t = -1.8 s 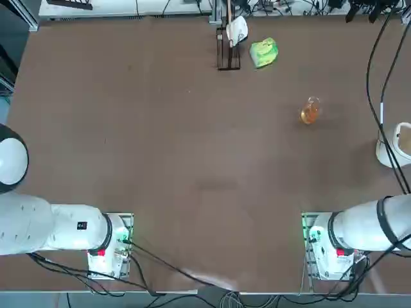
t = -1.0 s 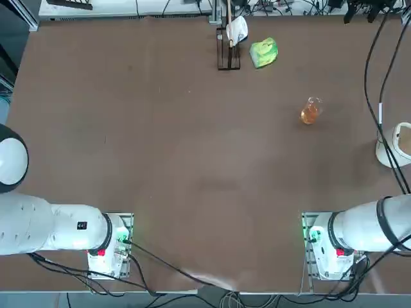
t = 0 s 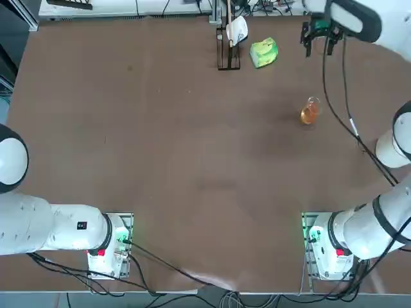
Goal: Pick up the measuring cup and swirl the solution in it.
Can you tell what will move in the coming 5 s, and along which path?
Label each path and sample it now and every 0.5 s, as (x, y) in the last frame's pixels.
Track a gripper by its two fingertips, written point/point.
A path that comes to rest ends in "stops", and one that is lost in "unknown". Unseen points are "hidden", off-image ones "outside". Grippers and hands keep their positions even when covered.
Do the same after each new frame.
right gripper: (308, 56)/(329, 55) (293, 73)/(313, 74) (294, 90)/(311, 90) (299, 96)/(315, 96) (303, 102)/(318, 101) (304, 103)/(318, 102) (304, 103)/(317, 103) (305, 104)/(317, 103) (305, 105)/(315, 104) stops

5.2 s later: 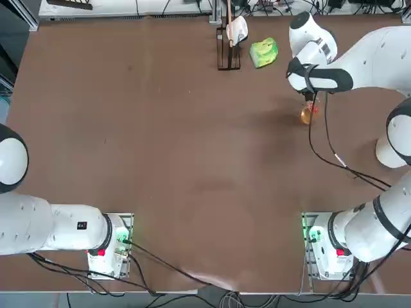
right gripper: (308, 102)/(312, 102) (309, 97)/(313, 97) (311, 97)/(315, 97) (311, 99)/(316, 99) (311, 99)/(315, 99) (310, 99)/(315, 99) (308, 100)/(313, 100) (311, 103)/(315, 103) (316, 102)/(320, 102) (316, 96)/(320, 96) (312, 96)/(316, 96)

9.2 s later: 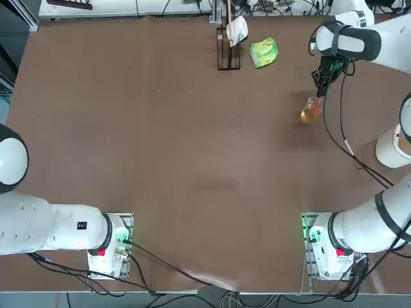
red stirring stick: (317, 105) (314, 106) (311, 107) (308, 108) (312, 108) (314, 106) (313, 106) (312, 107) stops
right gripper: (318, 97)/(322, 97) (315, 98)/(319, 98) (311, 99)/(316, 99) (308, 100)/(313, 100) (313, 99)/(317, 99) (313, 98)/(318, 98) (310, 98)/(316, 97) (307, 99)/(316, 97) (304, 99)/(316, 96) (301, 94)/(319, 88) (302, 77)/(321, 70)

